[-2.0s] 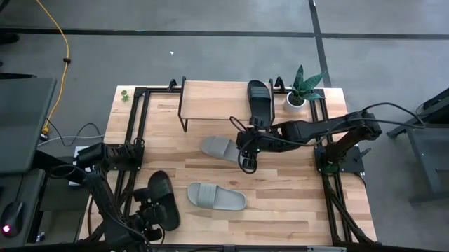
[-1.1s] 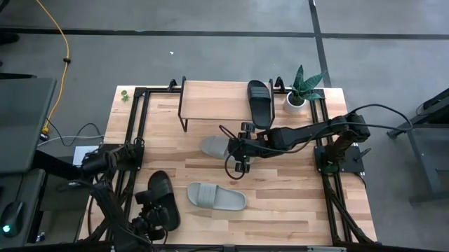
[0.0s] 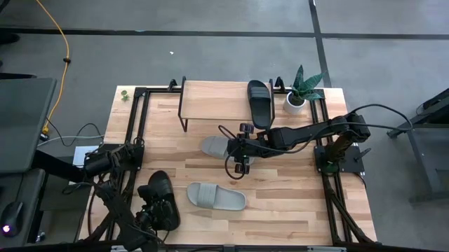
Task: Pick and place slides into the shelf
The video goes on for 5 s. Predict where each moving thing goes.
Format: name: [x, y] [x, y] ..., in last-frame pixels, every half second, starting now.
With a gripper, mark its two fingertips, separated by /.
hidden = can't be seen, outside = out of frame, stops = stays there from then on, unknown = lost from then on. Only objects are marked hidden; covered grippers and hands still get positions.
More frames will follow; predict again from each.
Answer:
black slide sandal: [163, 200] [163, 200] [163, 200] [165, 198] [171, 192] [176, 187] [180, 176] [184, 159] [187, 156] [191, 154] [197, 152]
robot's left gripper: [160, 189]/[164, 199] [159, 186]/[163, 194] [161, 190]/[162, 191] [160, 188]/[160, 188] [171, 179]/[171, 179] [175, 175]/[175, 175] [178, 163]/[178, 163] [183, 145]/[183, 145] [186, 142]/[186, 142] [188, 140]/[188, 140] [194, 137]/[194, 137]
robot's right gripper: [231, 153]/[232, 144] [231, 153]/[232, 144] [231, 153]/[232, 144] [231, 153]/[232, 144] [229, 153]/[230, 145] [231, 158]/[231, 149] [228, 167]/[227, 158] [229, 169]/[228, 160] [227, 172]/[226, 163] [227, 175]/[225, 167] [220, 174]/[219, 166]

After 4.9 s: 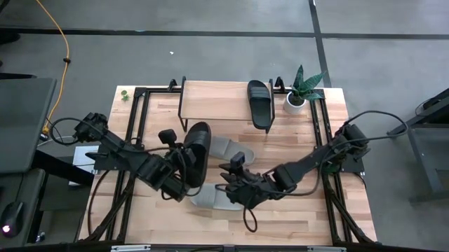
black slide sandal: [196, 155] [200, 143] [206, 148] [210, 149] [212, 150] [215, 152] [215, 152] [216, 152] [221, 149] [225, 141] [221, 134]
robot's left gripper: [194, 140]/[194, 140] [197, 130]/[197, 130] [206, 135]/[206, 135] [209, 136]/[209, 136] [213, 138]/[213, 138] [214, 139]/[214, 139] [215, 139]/[215, 139] [214, 137]/[216, 141] [206, 124]/[212, 135] [195, 125]/[201, 136] [190, 147]/[194, 158]
robot's right gripper: [220, 173]/[219, 166] [219, 177]/[217, 169] [219, 178]/[218, 170] [219, 176]/[218, 169] [217, 178]/[216, 170] [217, 177]/[215, 170] [216, 174]/[216, 172] [216, 174]/[216, 173] [219, 168]/[219, 167] [222, 159]/[222, 158] [216, 153]/[216, 152]

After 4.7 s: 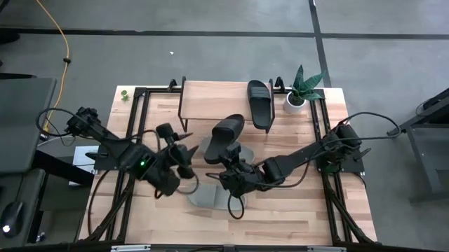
black slide sandal: [223, 139] [219, 131] [216, 122] [219, 109] [224, 100] [230, 95] [234, 94] [232, 95] [233, 95] [234, 96] [235, 98]
robot's left gripper: [193, 134]/[198, 145] [188, 155]/[192, 165] [187, 159]/[190, 168] stops
robot's right gripper: [220, 157]/[219, 156] [216, 150]/[216, 149] [215, 137]/[214, 136] [216, 121]/[216, 119] [226, 108]/[226, 107] [233, 102]/[233, 100] [240, 103]/[240, 102] [237, 104]/[237, 103] [237, 102]/[237, 101] [239, 106]/[239, 105] [239, 113]/[239, 111]

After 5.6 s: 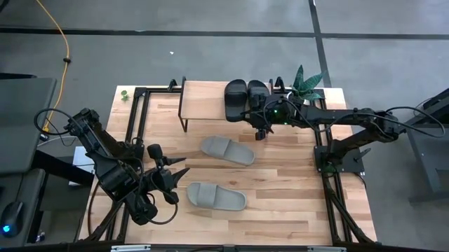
robot's left gripper: [186, 159]/[189, 167] [186, 159]/[189, 167] [186, 158]/[189, 167] [186, 158]/[189, 167] [186, 158]/[189, 167] [186, 160]/[189, 168] [186, 165]/[189, 174] [185, 167]/[187, 175] [188, 171]/[191, 178] [187, 172]/[191, 178] [188, 184]/[192, 190]
robot's right gripper: [241, 118]/[241, 115] [243, 121]/[243, 117] [245, 125]/[244, 116] [245, 130]/[244, 119] [247, 134]/[246, 123] [242, 152]/[240, 140] [240, 166]/[237, 154] stops

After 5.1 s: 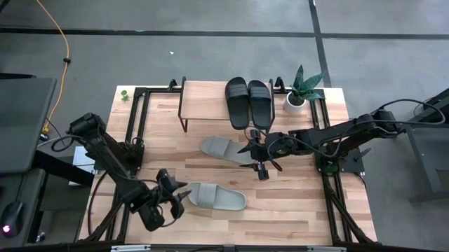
robot's left gripper: [188, 184]/[191, 190] [188, 184]/[191, 191] [188, 185]/[191, 191] [188, 185]/[191, 191] [188, 186]/[192, 192] [188, 188]/[192, 194] [191, 196]/[194, 203] [195, 190]/[199, 198] [201, 193]/[205, 201] [207, 195]/[210, 204] [208, 194]/[210, 201]
robot's right gripper: [239, 165]/[237, 153] [239, 168]/[237, 156] [236, 171]/[234, 159] [237, 177]/[234, 165] [236, 181]/[234, 170] stops

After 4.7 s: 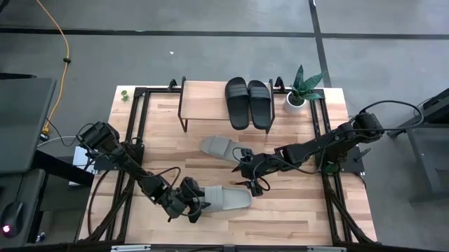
gray slide sandal: [222, 199] [223, 198] [226, 197] [226, 194] [224, 181] [221, 164] [215, 147] [215, 134] [228, 127] [230, 126] [232, 124]
robot's left gripper: [207, 195]/[210, 204] [210, 195]/[211, 198] [212, 195]/[212, 195] [212, 193]/[212, 193] [212, 185]/[212, 185] [205, 170]/[205, 170] [201, 157]/[201, 157] [203, 145]/[203, 145] [213, 138]/[213, 138] stops
robot's right gripper: [235, 184]/[232, 173] [235, 184]/[232, 173] [235, 184]/[232, 173] [233, 179]/[231, 168] [231, 175]/[230, 163] [234, 173]/[234, 161] [236, 168]/[238, 156] [237, 161]/[239, 150] [235, 161]/[236, 153] [227, 161]/[227, 157] [223, 161]/[222, 158]

